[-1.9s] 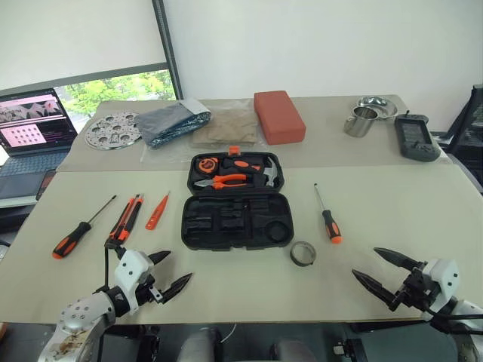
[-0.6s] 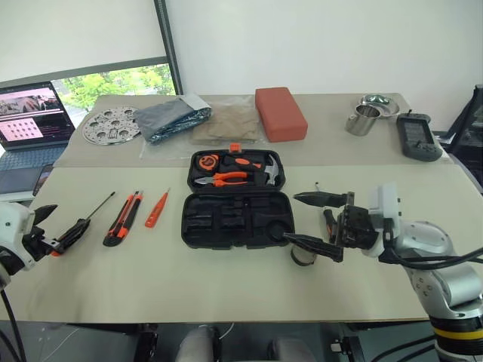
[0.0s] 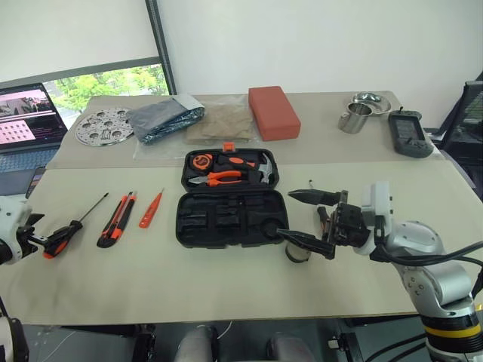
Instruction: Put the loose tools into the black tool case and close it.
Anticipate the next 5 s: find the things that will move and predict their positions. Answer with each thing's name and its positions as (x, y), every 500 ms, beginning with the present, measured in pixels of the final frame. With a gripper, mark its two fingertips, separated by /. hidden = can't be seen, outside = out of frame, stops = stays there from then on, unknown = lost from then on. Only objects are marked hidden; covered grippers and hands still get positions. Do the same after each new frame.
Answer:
black and orange screwdriver: (78, 231) (78, 231) (83, 226) (118, 181) (163, 176) (198, 186) (219, 197) (221, 196) (223, 196) (219, 191) (219, 190)
left gripper: (45, 215)/(72, 232) (64, 225)/(84, 233) (76, 227)/(87, 231) (117, 179)/(124, 187) (161, 175)/(166, 184) (193, 183)/(194, 192) (212, 193)/(211, 202) (214, 194)/(212, 203) (215, 194)/(213, 203) (231, 166)/(222, 192) (231, 176)/(231, 185)
right gripper: (288, 193)/(276, 230) (287, 193)/(275, 231) (286, 191)/(274, 229) (292, 188)/(278, 226) (305, 191)/(288, 225) (319, 194)/(299, 225) (328, 195)/(305, 223) (327, 195)/(305, 224) (326, 195)/(303, 224) (325, 198)/(303, 227) (326, 200)/(303, 228)

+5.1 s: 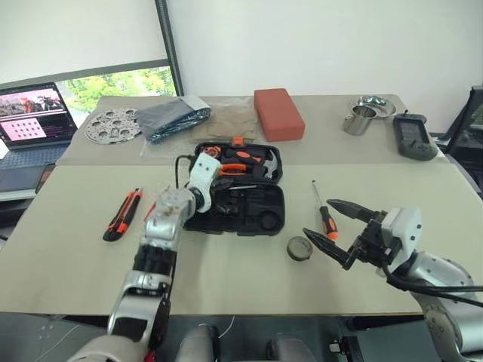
black and orange screwdriver: (219, 190) (220, 191) (219, 192) (216, 194) (215, 197) (216, 197) (217, 198) (220, 200) (217, 198) (217, 195) (214, 194)
orange and black utility knife: (122, 219) (122, 219) (122, 219) (122, 219) (122, 219) (122, 219) (122, 219) (122, 219) (122, 219) (122, 219) (110, 222)
left gripper: (230, 180)/(232, 184) (221, 179)/(225, 183) (217, 181)/(221, 185) (217, 186)/(220, 190) (215, 188)/(219, 192) (216, 188)/(219, 204) (219, 188)/(220, 213) (225, 193)/(219, 210) (220, 191)/(214, 209) (211, 180)/(215, 195) (212, 183)/(210, 218)
right gripper: (326, 201)/(303, 228) (325, 201)/(301, 229) (325, 200)/(300, 228) (324, 201)/(300, 230) (323, 202)/(300, 232) (323, 202)/(300, 232) (322, 203)/(299, 232) (323, 203)/(300, 232) (328, 203)/(303, 229) (347, 207)/(321, 219) (333, 215)/(321, 220)

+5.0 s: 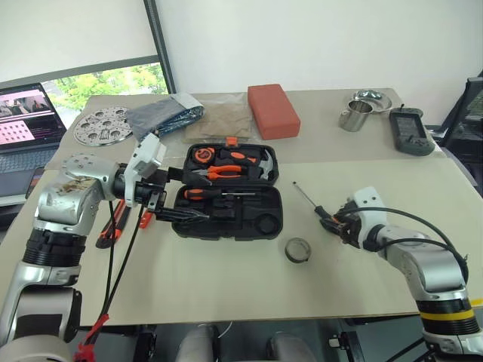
black and orange screwdriver: (319, 210) (287, 203) (247, 195) (232, 197) (232, 202) stops
orange voltage tester pen: (155, 209) (150, 209) (145, 210) stops
black tool case: (229, 192) (227, 192) (225, 191) (221, 192) (217, 193) (216, 193) (216, 193) (216, 193) (216, 193) (218, 193) (221, 193)
left gripper: (212, 183)/(210, 218) (174, 189)/(179, 221) (128, 194)/(142, 223) (118, 196)/(134, 227) (120, 194)/(135, 223) (125, 189)/(140, 219) (124, 191)/(138, 221) (121, 196)/(135, 225) (117, 197)/(133, 227) (119, 196)/(138, 223) (123, 195)/(147, 217)
right gripper: (333, 215)/(321, 220) (301, 205)/(294, 212) (262, 192)/(260, 201) (248, 192)/(247, 201) (246, 170)/(244, 198) (233, 179)/(229, 186) (229, 196)/(226, 200) (228, 196)/(225, 201) (229, 193)/(226, 200) (250, 174)/(243, 192) (275, 176)/(265, 202)

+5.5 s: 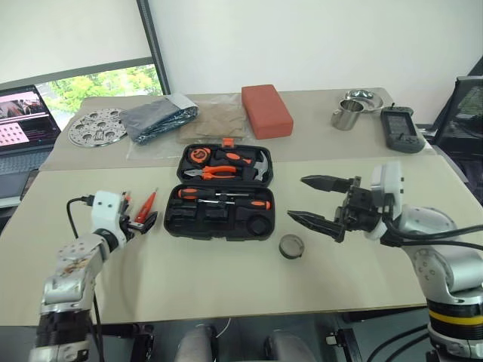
orange voltage tester pen: (144, 210) (145, 209) (149, 203) (161, 183) (197, 171) (210, 191) (211, 198) (208, 200) (204, 204) stops
left gripper: (126, 194)/(157, 212) (135, 201)/(159, 208) (146, 200)/(157, 203) (157, 181)/(167, 184) (194, 168)/(199, 177) (206, 184)/(209, 195) (207, 191)/(205, 203) (204, 194)/(200, 205) (200, 199)/(196, 209) (202, 195)/(195, 212) (203, 174)/(198, 200)
right gripper: (300, 179)/(287, 212) (312, 179)/(297, 213) (318, 178)/(303, 211) (323, 178)/(307, 211) (335, 185)/(320, 217) (355, 199)/(336, 232) (358, 204)/(340, 237) (358, 204)/(340, 237) (358, 202)/(340, 236) (355, 202)/(336, 237) (348, 203)/(330, 238)

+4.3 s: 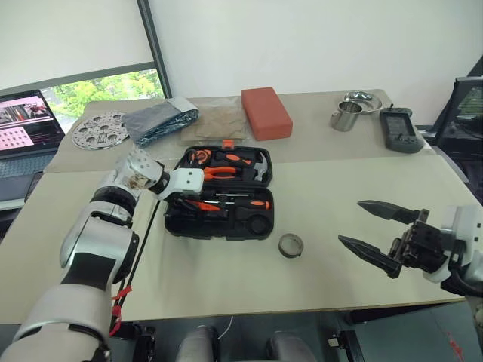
orange and black utility knife: hidden (118, 218) (118, 218) (118, 218) (118, 218) (118, 218) (118, 218) (118, 218) (137, 215) (168, 210) (199, 204)
left gripper: (200, 201)/(197, 210) (205, 187)/(191, 213) (202, 155)/(208, 180) (206, 177)/(212, 208) (206, 189)/(214, 220) (194, 184)/(197, 214) (131, 203)/(146, 213) (103, 220)/(125, 218) (129, 216)/(144, 218) (162, 206)/(169, 216) (195, 196)/(193, 214)
right gripper: (357, 202)/(338, 236) (351, 203)/(332, 238) (343, 204)/(327, 238) (341, 206)/(324, 240) (341, 209)/(323, 242) (338, 203)/(321, 238) (324, 192)/(312, 230) (316, 190)/(307, 229) (319, 195)/(309, 233) (324, 201)/(313, 238) (329, 207)/(316, 243)

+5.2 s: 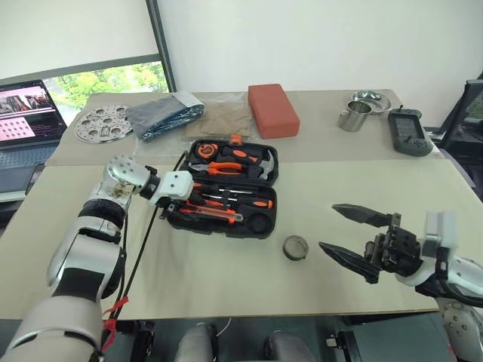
left gripper: (205, 202)/(198, 220) (205, 205)/(196, 222) (202, 205)/(193, 226) (211, 206)/(204, 223) (221, 208)/(217, 218) (228, 203)/(226, 207) (226, 207)/(224, 213) (225, 207)/(223, 212) (227, 209)/(224, 214) (230, 205)/(227, 210) (228, 212)/(225, 217)
right gripper: (331, 206)/(318, 243) (334, 202)/(318, 239) (334, 199)/(318, 236) (332, 199)/(316, 236) (330, 199)/(315, 236) (330, 199)/(315, 236) (331, 199)/(315, 236) (333, 201)/(318, 238) (333, 199)/(318, 236) stops

